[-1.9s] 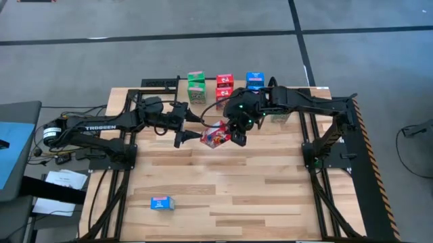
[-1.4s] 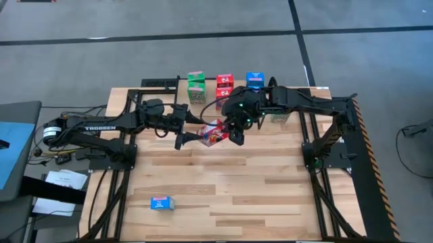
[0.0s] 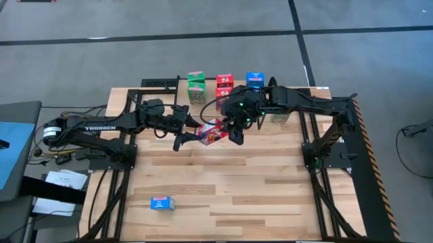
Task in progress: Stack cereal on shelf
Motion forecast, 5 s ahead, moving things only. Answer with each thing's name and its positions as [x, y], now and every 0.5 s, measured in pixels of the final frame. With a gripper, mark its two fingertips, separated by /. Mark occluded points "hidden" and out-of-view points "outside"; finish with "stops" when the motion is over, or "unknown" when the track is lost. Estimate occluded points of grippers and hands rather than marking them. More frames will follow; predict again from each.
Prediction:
red cereal box: [212, 132] [208, 156] [204, 169] [204, 171] [204, 171] [204, 171] [204, 171] [206, 171] [209, 173] [212, 173] [213, 173]
robot's left gripper: [204, 127]/[203, 137] [204, 128]/[203, 137] [202, 129]/[201, 137] [197, 148]/[195, 155] [194, 152]/[194, 159] [197, 161]/[197, 168] [193, 167]/[193, 174] [194, 170]/[195, 177] [201, 176]/[202, 182] [206, 177]/[207, 183] [206, 172]/[207, 179]
robot's right gripper: [220, 132]/[221, 124] [220, 131]/[221, 120] [220, 133]/[221, 122] [224, 144]/[225, 132] [227, 164]/[227, 152] [221, 178]/[221, 166] [215, 186]/[216, 174] [214, 188]/[217, 177] [220, 187]/[224, 176] [222, 190]/[225, 179] [223, 187]/[223, 175]

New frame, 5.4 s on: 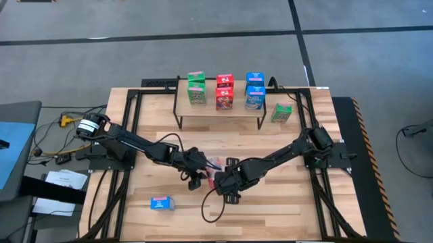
red cereal box: [214, 172] [214, 172] [214, 172] [214, 172] [214, 172] [214, 172] [213, 172] [210, 172] [206, 173] [204, 173] [202, 172]
robot's left gripper: [207, 170]/[207, 177] [208, 168]/[208, 175] [205, 152]/[207, 159] [203, 151]/[206, 157] [204, 149]/[206, 155] [204, 150]/[206, 156] [205, 149]/[207, 156] [204, 150]/[207, 157] [203, 155]/[205, 161] stops
robot's right gripper: [224, 188]/[225, 176] [226, 191]/[228, 179] [222, 191]/[225, 180] [222, 194]/[227, 184] [217, 195]/[224, 187] [215, 194]/[222, 187] [214, 194]/[222, 187] [212, 190]/[220, 183] [208, 191]/[215, 182] [206, 189]/[212, 179] [203, 183]/[210, 174]

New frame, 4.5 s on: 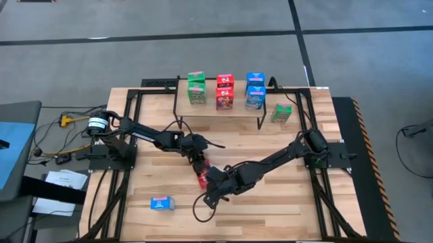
robot's left gripper: [203, 156]/[206, 162] [203, 155]/[205, 161] [202, 155]/[204, 161] [203, 157]/[205, 164] [203, 160]/[205, 166] [200, 152]/[202, 158] [194, 150]/[197, 157] [191, 150]/[194, 157] [187, 154]/[190, 161] [185, 154]/[188, 160] [188, 162]/[191, 169]
robot's right gripper: [206, 189]/[212, 179] [203, 183]/[210, 174] [201, 180]/[208, 170] [198, 176]/[205, 166] [198, 173]/[205, 164] [195, 169]/[202, 160] [193, 167]/[200, 158] [191, 168]/[198, 159] [191, 168]/[198, 160] [192, 169]/[198, 160] [213, 172]/[218, 162]

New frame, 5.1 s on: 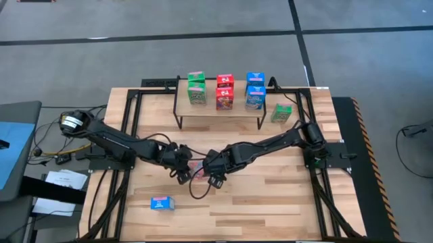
robot's left gripper: [188, 163]/[191, 170] [189, 164]/[192, 171] [189, 164]/[192, 171] [186, 164]/[190, 171] [185, 165]/[189, 171] [183, 165]/[187, 171] [181, 166]/[185, 172] [180, 167]/[184, 174] [176, 159]/[180, 165] [175, 147]/[179, 153] [172, 139]/[176, 145]
robot's right gripper: [215, 173]/[220, 163] [213, 176]/[219, 166] [218, 172]/[223, 164] [220, 172]/[225, 164] [220, 172]/[225, 165] [220, 172]/[225, 165] [217, 172]/[222, 165] [217, 175]/[221, 167] [218, 173]/[221, 164] [215, 170]/[214, 160] [215, 166]/[210, 156]

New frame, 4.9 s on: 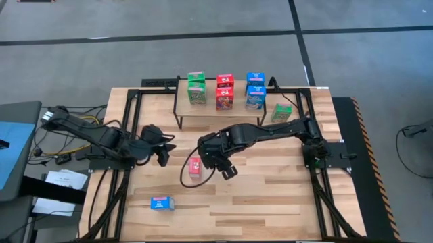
robot's left gripper: [172, 140]/[176, 146] [172, 139]/[176, 145] [171, 139]/[176, 145] [171, 139]/[176, 145] [171, 139]/[176, 144] [176, 146]/[180, 150] [181, 156]/[184, 160] [177, 156]/[182, 160] [180, 156]/[186, 159] [186, 160]/[191, 164] [192, 160]/[196, 165]
robot's right gripper: [215, 167]/[211, 158] [214, 160]/[205, 151] [204, 169]/[194, 163] [196, 162]/[186, 155] [199, 169]/[188, 163] [204, 166]/[194, 158] [203, 170]/[193, 162] [205, 167]/[195, 159] [209, 167]/[200, 159] [220, 168]/[211, 161] [226, 170]/[217, 161]

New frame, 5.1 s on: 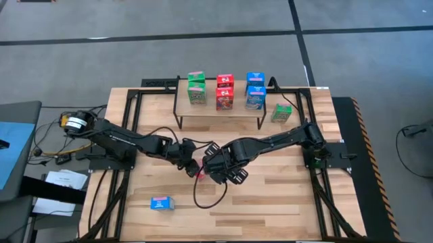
robot's left gripper: [194, 161]/[198, 166] [194, 161]/[198, 166] [184, 153]/[188, 158] [179, 144]/[182, 149] stops
robot's right gripper: [226, 170]/[217, 161] [222, 171]/[213, 161] [213, 172]/[205, 162] [207, 174]/[200, 163] [208, 176]/[201, 165] [207, 176]/[201, 166] [206, 173]/[199, 162] [206, 173]/[200, 162] [207, 174]/[202, 163] [207, 173]/[203, 164] [210, 169]/[206, 161]

